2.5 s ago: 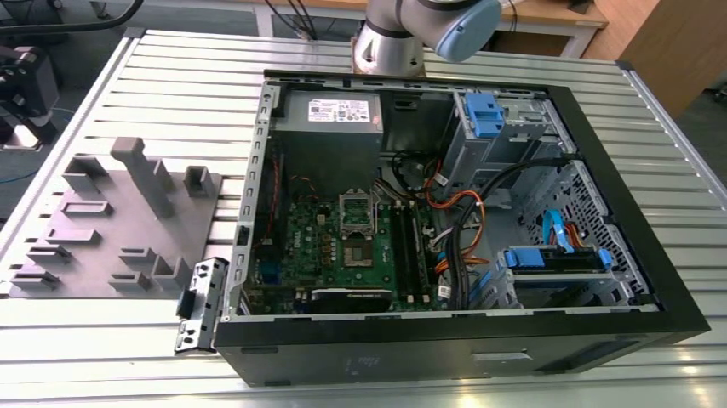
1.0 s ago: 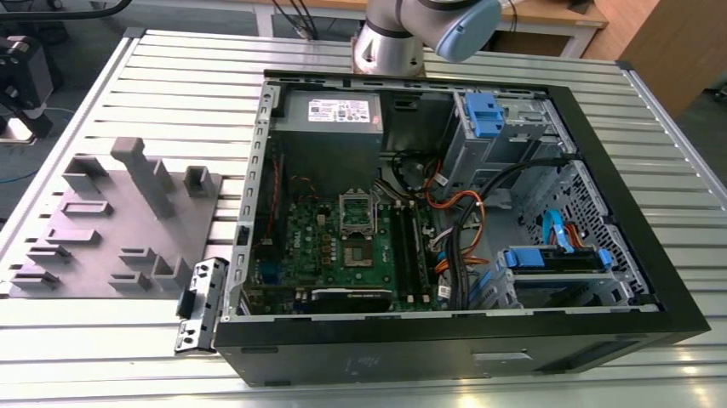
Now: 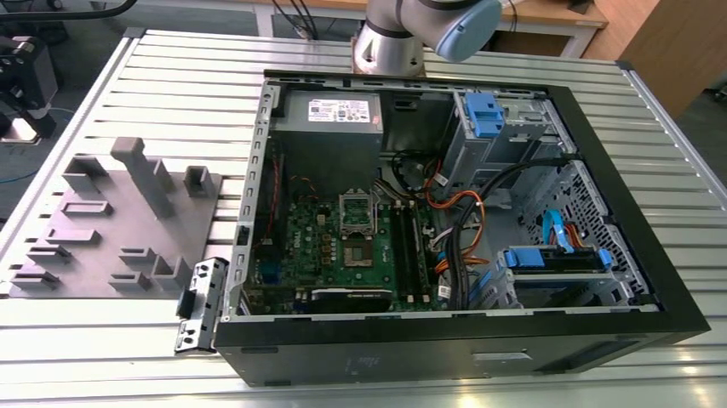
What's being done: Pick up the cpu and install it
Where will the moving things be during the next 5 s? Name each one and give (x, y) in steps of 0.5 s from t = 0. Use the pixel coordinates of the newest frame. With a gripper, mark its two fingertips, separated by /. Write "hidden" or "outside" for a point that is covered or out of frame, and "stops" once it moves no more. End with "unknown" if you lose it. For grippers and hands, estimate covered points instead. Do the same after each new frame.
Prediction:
square silver CPU chip: (19, 131) (19, 131) (19, 131) (17, 130) (22, 129) (33, 129) (52, 130) (71, 131) (90, 132) (111, 133) (135, 133)
gripper: (51, 145)/(13, 145) (52, 145)/(13, 145) (52, 145)/(13, 145) (50, 143)/(11, 143) (52, 142)/(13, 143) (65, 143)/(27, 143) (82, 143)/(44, 143) (101, 143)/(63, 143) (120, 143)/(82, 143) (141, 143)/(103, 143) (163, 144)/(126, 144)

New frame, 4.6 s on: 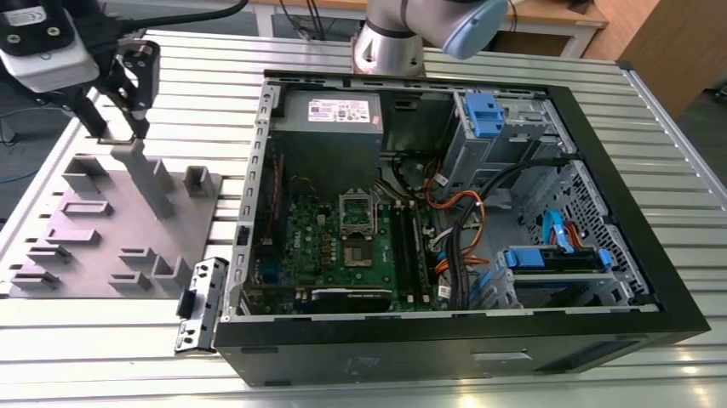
square silver CPU chip: (116, 133) (139, 133) (158, 134) (173, 135) (180, 135) (187, 134) (195, 134) (202, 134) (221, 134) (243, 134) (264, 136)
gripper: (145, 144)/(108, 143) (168, 144)/(130, 144) (188, 144)/(151, 144) (198, 144)/(161, 144) (198, 144)/(161, 144) (197, 142)/(160, 142) (206, 142)/(169, 142) (225, 142)/(188, 142) (246, 143)/(210, 142) (267, 143)/(231, 143) (287, 144)/(252, 143)

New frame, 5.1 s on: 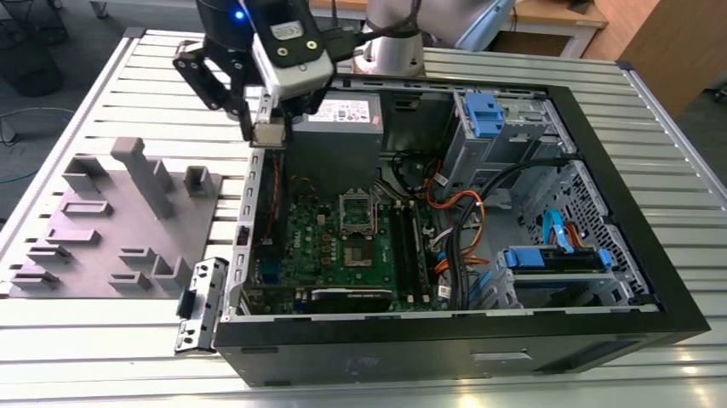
square silver CPU chip: (268, 136) (289, 136) (308, 137) (325, 137) (341, 138) (358, 138) (358, 142) (359, 146) (359, 150) (361, 153) (361, 156)
gripper: (292, 144)/(256, 143) (311, 144)/(276, 143) (330, 145)/(295, 143) (348, 145)/(314, 144) (368, 145)/(333, 144) (377, 146)/(343, 144) (377, 150)/(344, 149) (377, 154)/(344, 153) (380, 156)/(347, 156) (381, 159)/(348, 159) (381, 161)/(349, 162)

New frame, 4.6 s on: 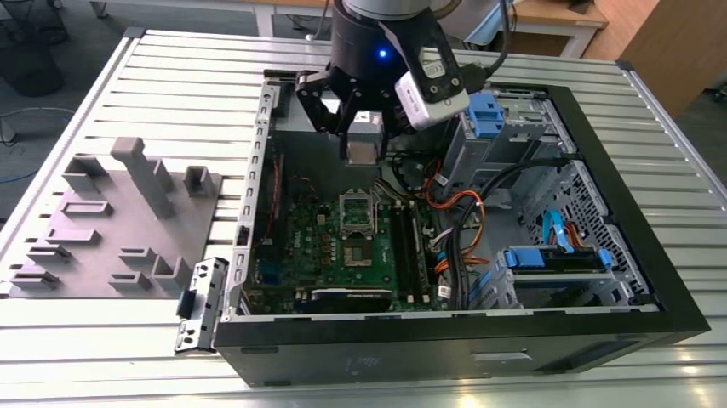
square silver CPU chip: (361, 154) (361, 157) (361, 159) (361, 161) (361, 163) (361, 164) (361, 165) (361, 166) stops
gripper: (381, 159)/(348, 159) (381, 163)/(349, 163) (381, 164)/(349, 164) (381, 165)/(349, 166) (380, 167)/(348, 167) (380, 169)/(348, 169) (380, 170)/(348, 170) (380, 170)/(348, 170) stops

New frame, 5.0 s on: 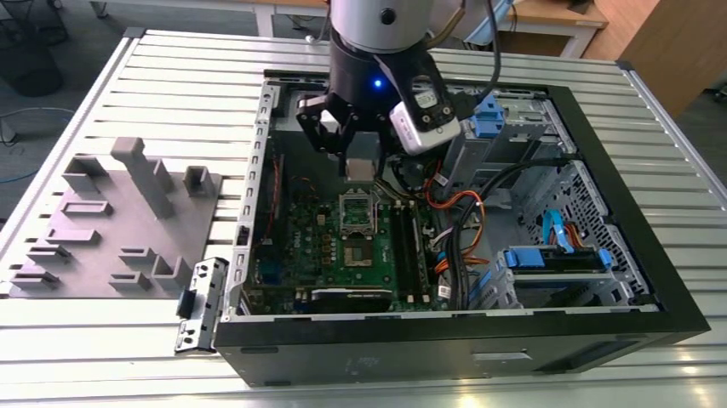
square silver CPU chip: (360, 171) (359, 173) (359, 175) (359, 176) (359, 177) (359, 178) (359, 180) (359, 182) (358, 187) (356, 192) (356, 197)
gripper: (379, 175)/(348, 176) (379, 178)/(348, 178) (378, 180)/(347, 180) (378, 180)/(347, 181) (378, 181)/(347, 182) (378, 183)/(348, 183) (378, 184)/(348, 185) (378, 187)/(348, 187) (377, 190)/(347, 191) (376, 196)/(346, 197) (375, 201)/(345, 202)

